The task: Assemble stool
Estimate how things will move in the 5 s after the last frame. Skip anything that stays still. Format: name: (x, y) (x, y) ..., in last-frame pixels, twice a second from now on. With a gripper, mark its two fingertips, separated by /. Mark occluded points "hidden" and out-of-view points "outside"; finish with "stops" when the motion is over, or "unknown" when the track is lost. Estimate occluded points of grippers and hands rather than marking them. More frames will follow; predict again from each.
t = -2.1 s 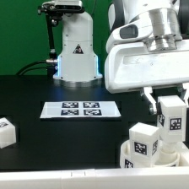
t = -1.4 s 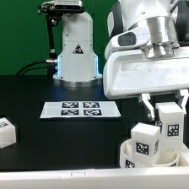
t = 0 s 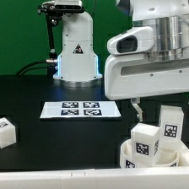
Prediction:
white stool leg with tags: (171, 130) (171, 131) (171, 131) (171, 132) (173, 133) (173, 133) stops
gripper: (149, 121)/(187, 117) (149, 121)/outside (159, 120)/(179, 121) (164, 119)/(180, 124) (170, 120)/(177, 126) (179, 119)/(179, 125) (169, 111)/outside (165, 109)/outside (163, 112)/outside (166, 116)/outside (173, 125)/(183, 115)

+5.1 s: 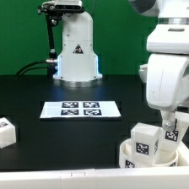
white stool leg with tags: (173, 135) (175, 134) (173, 136) (169, 136) (167, 137) (165, 137) (164, 138) stops
white stool leg with tags: (145, 146) (146, 146) (145, 145) (143, 145) (141, 145) (138, 144) (136, 144) stops
gripper: (172, 128)/(182, 117) (172, 125)/(181, 120) (163, 124)/(183, 123) (161, 123)/(182, 125) (160, 123)/(176, 127) (172, 123)/(172, 128) (169, 119)/(176, 127) (157, 114)/(187, 118) (155, 109)/outside (158, 115)/outside (161, 119)/(179, 109)

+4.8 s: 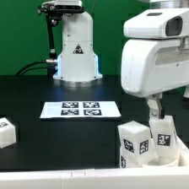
white stool leg with tags: (164, 138) (164, 138) (163, 140) (163, 139) (166, 140) (169, 141) (171, 141) (175, 142) (174, 140) (165, 140) (164, 139)
white stool leg with tags: (136, 144) (136, 144) (132, 143) (126, 139) (127, 139) (128, 139) (128, 138) (132, 140) (135, 134) (123, 137) (120, 137)
round white stool seat: (149, 157) (149, 157) (148, 158) (147, 158) (149, 158) (150, 158) (149, 157) (150, 157) (147, 152) (141, 154) (140, 154)
gripper: (161, 117)/(185, 109) (166, 129)/(173, 117) (164, 132)/(169, 125) (159, 129)/(173, 125) (156, 127)/(177, 128) (160, 129)/(178, 132) (165, 127)/(176, 132) (177, 126)/(178, 132) (187, 125)/(183, 131) (187, 123)/(182, 133) (179, 109)/outside

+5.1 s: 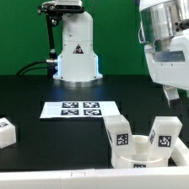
white stool leg with tags: (164, 139) (164, 139) (164, 139) (164, 139) (164, 139) (164, 139) (164, 139) (160, 140) (155, 140) (149, 141) (138, 140)
white stool leg with tags: (120, 137) (120, 137) (120, 137) (120, 137) (120, 137) (120, 137) (120, 137) (119, 133) (121, 129) (127, 126) (138, 126)
round white stool seat: (140, 154) (140, 154) (140, 154) (140, 154) (140, 154) (140, 154) (140, 154) (140, 154) (141, 153) (146, 153) (148, 155)
gripper: (177, 110)/outside (164, 109)/outside (156, 113)/outside (159, 115)/outside (164, 120)/(176, 112) (164, 129)/(164, 119) (159, 141)/(159, 130) (154, 138)/(161, 133) (142, 136)/(160, 135) (139, 134)/(160, 138) (136, 133)/(154, 140)

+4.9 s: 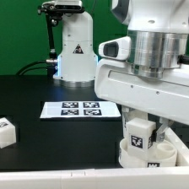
white stool leg with tags: (141, 140) (131, 141) (129, 140) stops
white stool leg with tags: (135, 125) (148, 128) (151, 129) stops
round white stool seat: (148, 154) (150, 157) stops
gripper: (137, 133)/(156, 139) (134, 134)/(142, 142) (132, 131)/(142, 145) (118, 112)/(131, 123) (99, 109)/(115, 119) (78, 105)/(103, 112) (34, 110)/(68, 111) (26, 113)/(63, 112) (14, 121)/(49, 115) outside/(30, 117) outside/(31, 119)

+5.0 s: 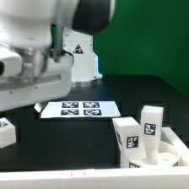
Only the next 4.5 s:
gripper: outside/(31, 119) (3, 130)/(35, 121) outside/(24, 125) outside/(27, 126) outside/(24, 129) (6, 133)/(9, 132) (11, 113)/(11, 113) outside/(16, 116) outside/(24, 118) outside/(26, 129)

